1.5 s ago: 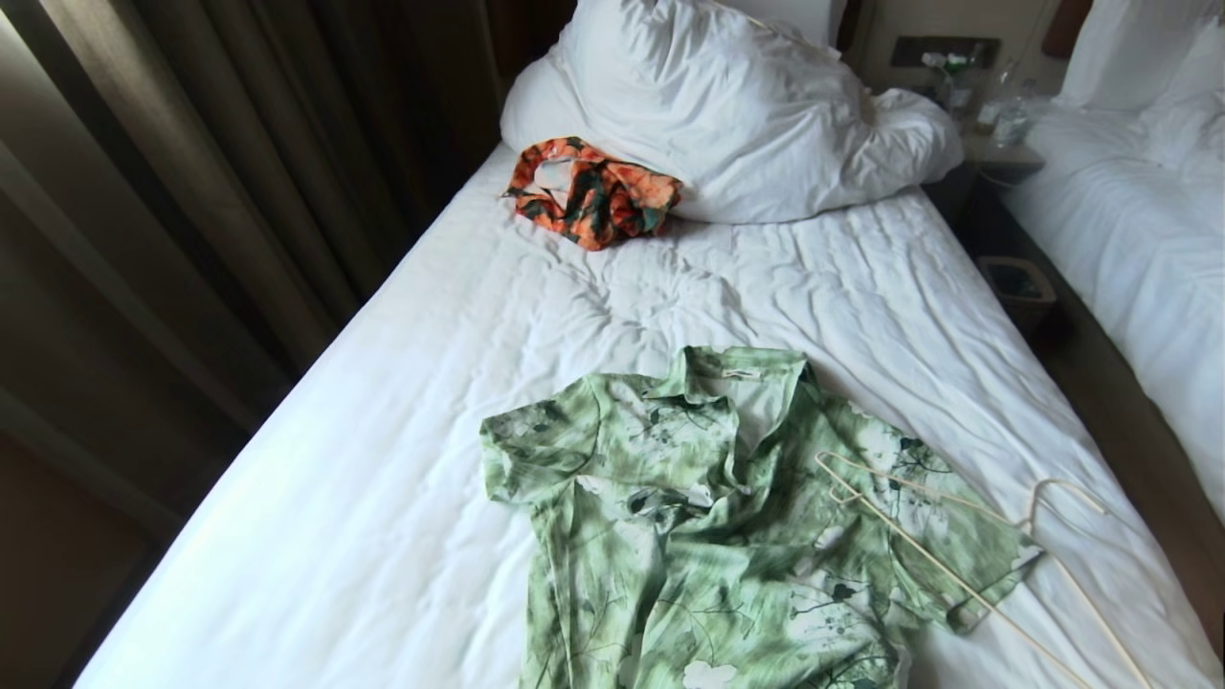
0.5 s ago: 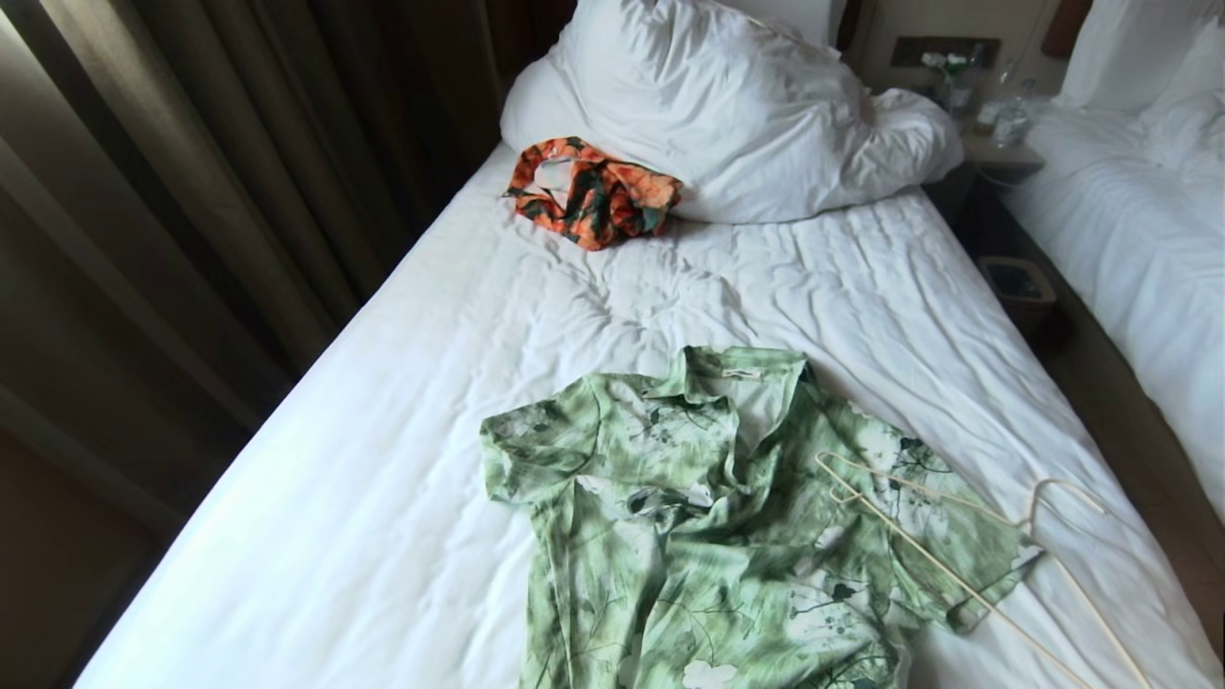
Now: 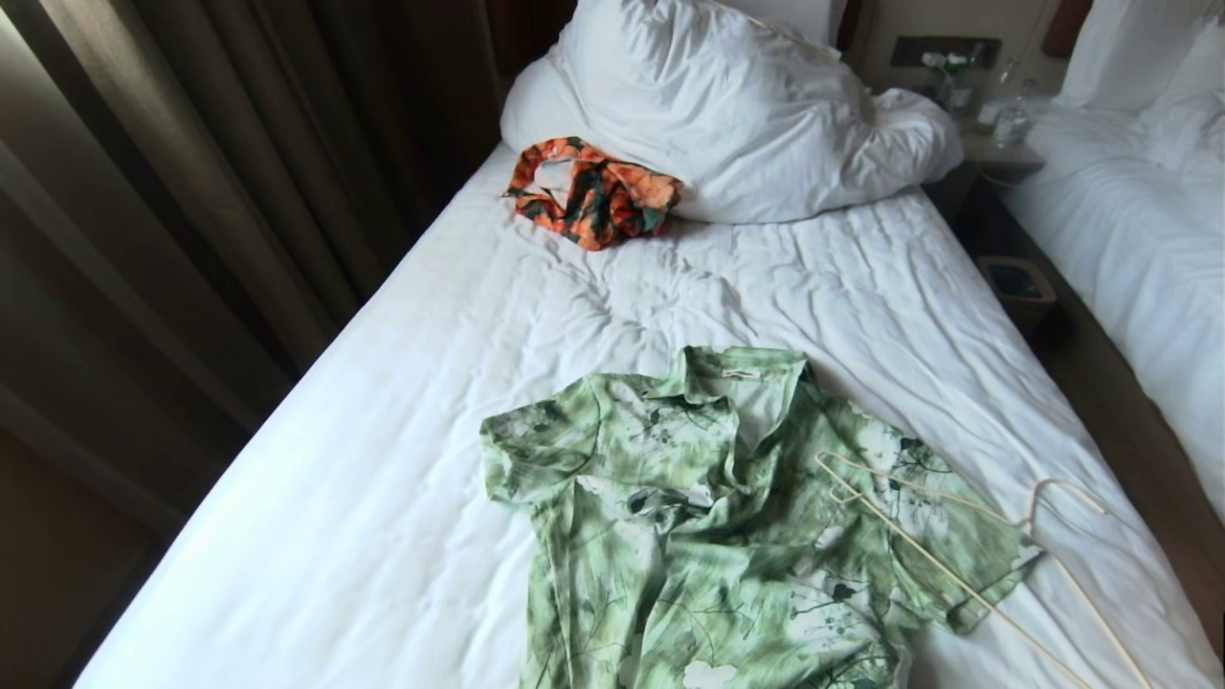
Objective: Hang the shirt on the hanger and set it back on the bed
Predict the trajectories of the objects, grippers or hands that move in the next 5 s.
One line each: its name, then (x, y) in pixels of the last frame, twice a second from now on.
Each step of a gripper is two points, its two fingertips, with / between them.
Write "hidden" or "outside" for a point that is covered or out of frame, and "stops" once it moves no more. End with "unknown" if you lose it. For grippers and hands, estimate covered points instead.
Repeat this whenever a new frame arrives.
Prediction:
robot's right gripper: outside (1129, 528)/(1130, 529) (1148, 583)/(1150, 584) (1156, 612)/(1160, 614) (1113, 591)/(1121, 604) (1083, 620)/(1083, 625) (1048, 632)/(1053, 623) (1023, 631)/(1027, 618) (1021, 629)/(1023, 621) (1026, 624)/(1026, 623) (1049, 603)/(1050, 602)

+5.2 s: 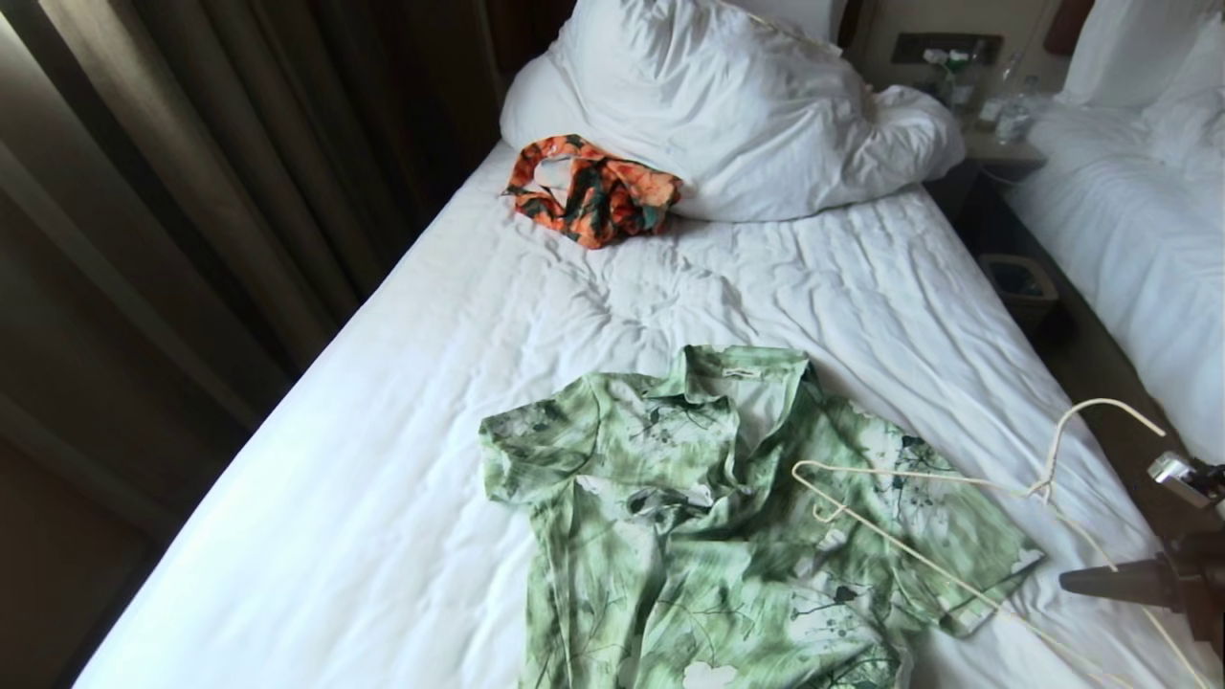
cream wire hanger: (1003, 538) (1005, 493) (1007, 449) (1008, 407) (1004, 394) (1002, 377) (997, 363) (1014, 350) (1046, 336) (1086, 336) (1108, 342)
robot's left gripper: outside outside outside outside outside outside (289, 561)/(291, 561) (472, 432)/(473, 432) (621, 421)/(622, 421) (692, 407)/(716, 408) (688, 401)/(745, 401)
robot's right gripper: (1065, 588)/(1065, 586) (1089, 519)/(1089, 516) (1070, 459)/(1069, 455) (1049, 452)/(1048, 447) (1048, 442)/(1047, 437) (1048, 423)/(1047, 418) (1045, 404)/(1044, 399) (1040, 389)/(1039, 385) (1082, 367)/(1082, 363) (1129, 372)/(1129, 368) (1155, 381)/(1156, 378)

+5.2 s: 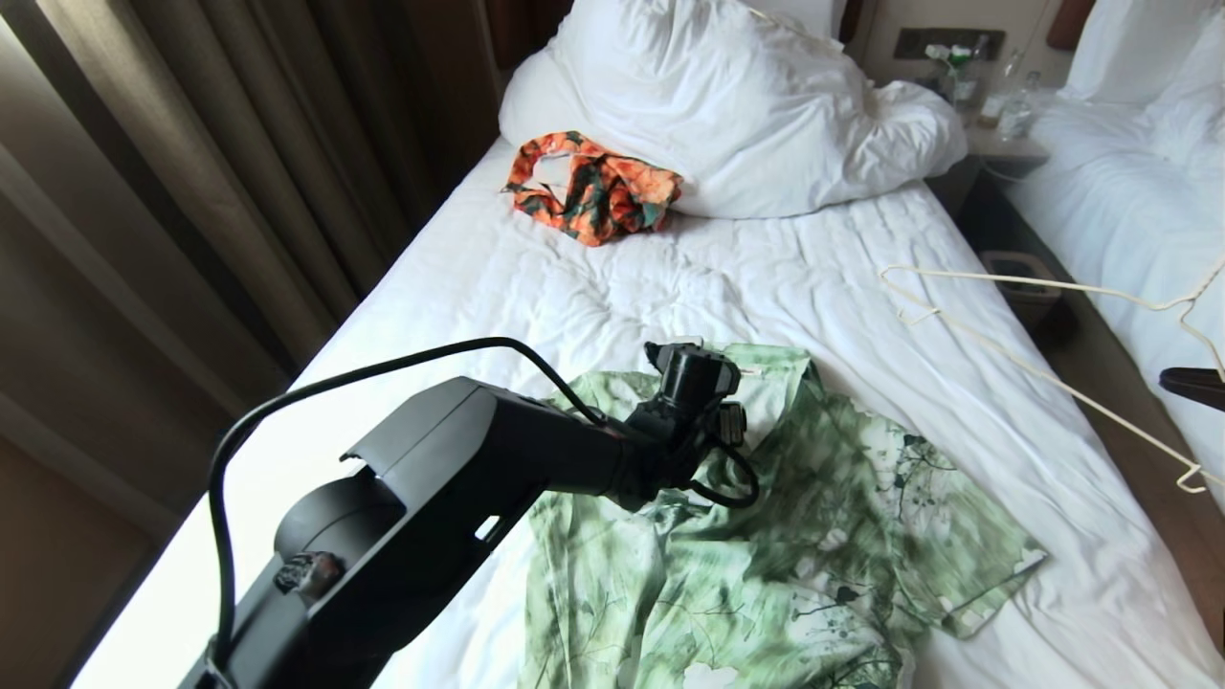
cream wire hanger: (1112, 344) (1114, 346) (1118, 348) (1118, 350) (1123, 354) (1126, 356) (1129, 358) (1113, 360) (1057, 365) (971, 404) (921, 419)
robot's left gripper: (680, 411)/(742, 411) (669, 427)/(742, 426) (673, 413)/(747, 407) (684, 431)/(761, 423) (697, 426)/(775, 417) (694, 425)/(769, 414) (699, 412)/(740, 405) (716, 408)/(717, 408) (694, 386)/(696, 386) (668, 349)/(670, 348) (666, 345)/(668, 345)
robot's right gripper: (1158, 381)/(1159, 378) (1159, 384)/(1159, 381) (1163, 386)/(1164, 383) (1163, 388)/(1163, 385) (1170, 389)/(1171, 386) (1171, 392)/(1172, 389) (1174, 395)/(1175, 391) (1166, 396)/(1167, 393) (1103, 399)/(1103, 395) (1010, 448)/(1010, 444) (995, 452)/(994, 448)

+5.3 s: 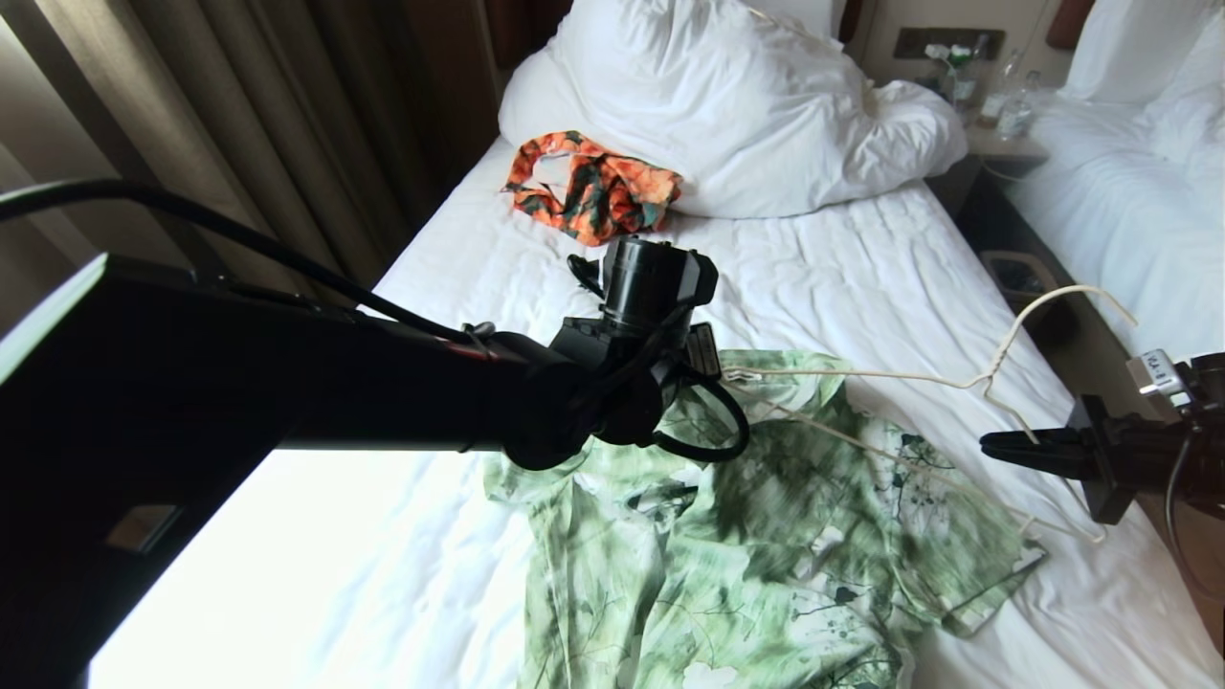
green floral shirt: (747, 530) (749, 531) (752, 531) (755, 532) (766, 538) (769, 547) (764, 549) (758, 550) stops
cream wire hanger: (911, 415) (884, 415) (856, 414) (830, 414) (814, 421) (804, 439) (802, 445) (803, 447) (804, 447) (801, 454) (796, 460)
robot's left gripper: (669, 347)/(671, 346) (694, 332)/(696, 332) (739, 323)/(741, 322) (791, 333)/(793, 333) (922, 440)/(925, 440) (976, 442)/(978, 443) (1002, 459)/(1029, 465) (1020, 576)/(1176, 652) (953, 646)/outside (845, 605)/(848, 607) (687, 460)/(690, 462)
robot's right gripper: (982, 448)/(981, 444) (955, 434)/(955, 431) (926, 432)/(925, 429) (898, 425)/(898, 421) (876, 431)/(875, 427) (852, 456)/(851, 452) (852, 462)/(850, 457) (857, 456)/(855, 452) (864, 451)/(862, 446) (861, 465)/(859, 461) (850, 469)/(848, 464)

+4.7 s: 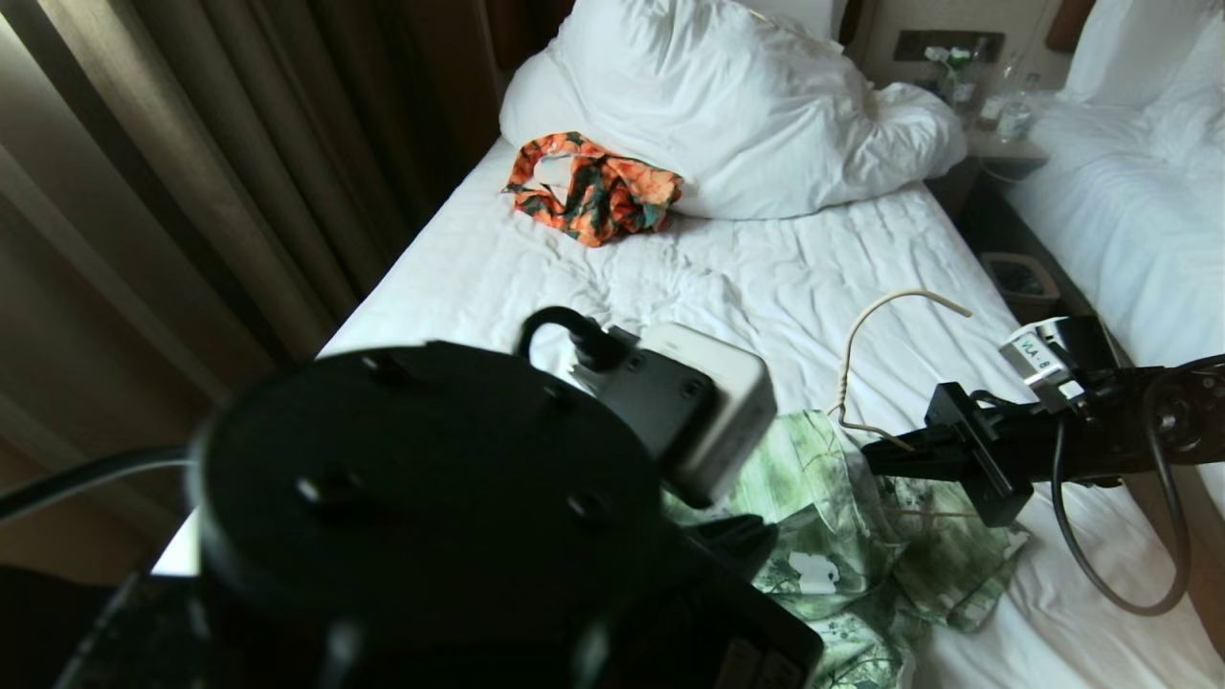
green floral shirt: (754, 555) (752, 557) (749, 560) (747, 561) (747, 562) (748, 565) (759, 574) (764, 580) (769, 570) (773, 556) (772, 548)
cream wire hanger: (800, 457) (794, 461) (787, 465) (781, 470) (780, 471) (779, 475) (782, 492) (783, 501) (787, 478) (801, 444) (768, 415)
robot's left gripper: (762, 534)/(765, 536) (681, 454)/(684, 455) (629, 431)/(680, 486) (658, 394)/(725, 471) (716, 416)/(794, 505) (740, 421)/(819, 505) (772, 449)/(803, 482) (781, 463)/(787, 469) (783, 446)/(790, 451) (782, 389)/(790, 393) (788, 374)/(797, 378)
robot's right gripper: (860, 465)/(858, 460) (848, 469)/(846, 463) (847, 468)/(845, 463) (841, 474)/(839, 469) (842, 476)/(839, 471) (841, 474)/(839, 469) (842, 472)/(840, 467) (852, 472)/(846, 460) (905, 496)/(870, 422) (1007, 444)/(945, 390) (941, 371)/(963, 371)

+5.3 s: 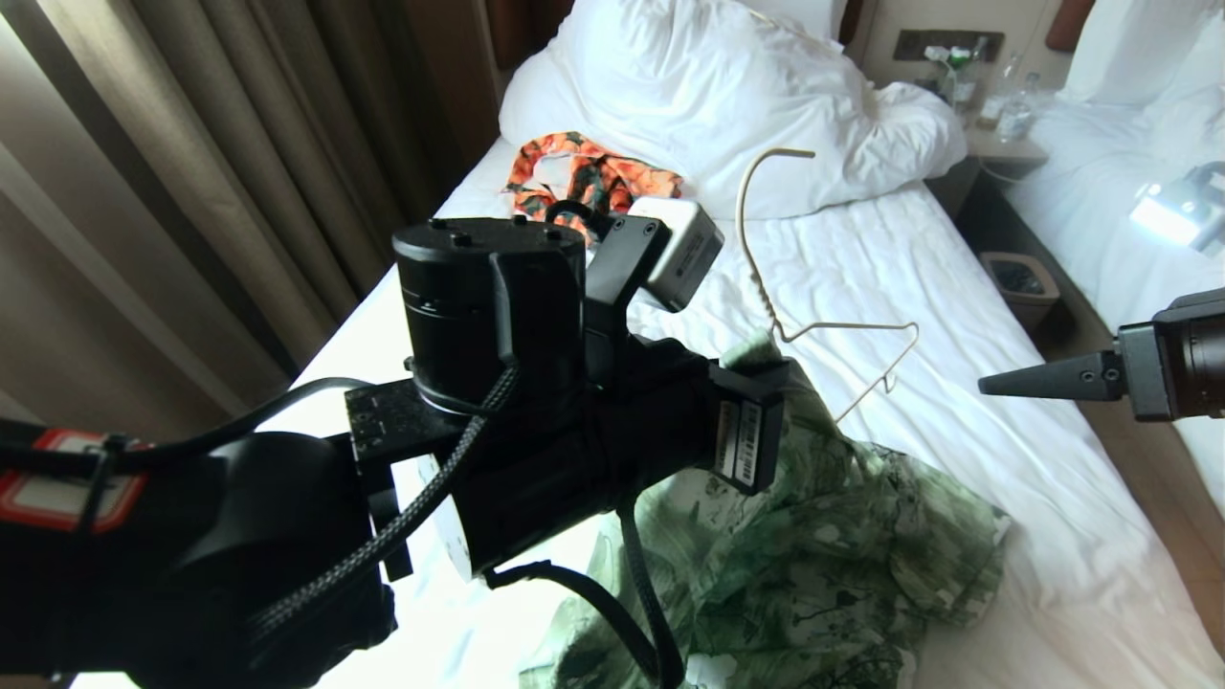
green floral shirt: (771, 544) (769, 539) (767, 535) (766, 532) (766, 532) (766, 530) (770, 531) (778, 536) (786, 538) (795, 527) (800, 521)
cream wire hanger: (745, 396) (733, 376) (731, 364) (731, 358) (731, 358) (727, 360) (729, 375) (739, 400) (750, 424) (762, 450) (769, 465)
robot's left gripper: (772, 366)/(780, 369) (756, 345)/(765, 348) (754, 340)/(763, 343) (753, 336)/(763, 338) (753, 336)/(762, 339) (753, 335)/(762, 337) (754, 351)/(764, 354) (775, 403)/(784, 407) (770, 396)/(779, 400) (788, 423)/(798, 427) (793, 426)/(802, 429)
robot's right gripper: (983, 385)/(1028, 381) (1065, 426)/(1067, 426) (967, 434)/(977, 434) (860, 421)/(906, 431) (818, 430)/(871, 439) (836, 432)/(837, 432) (875, 389)/(876, 390) (893, 359)/(894, 360) (914, 326)/(915, 327) (898, 274)/(899, 274) (876, 221)/(877, 221)

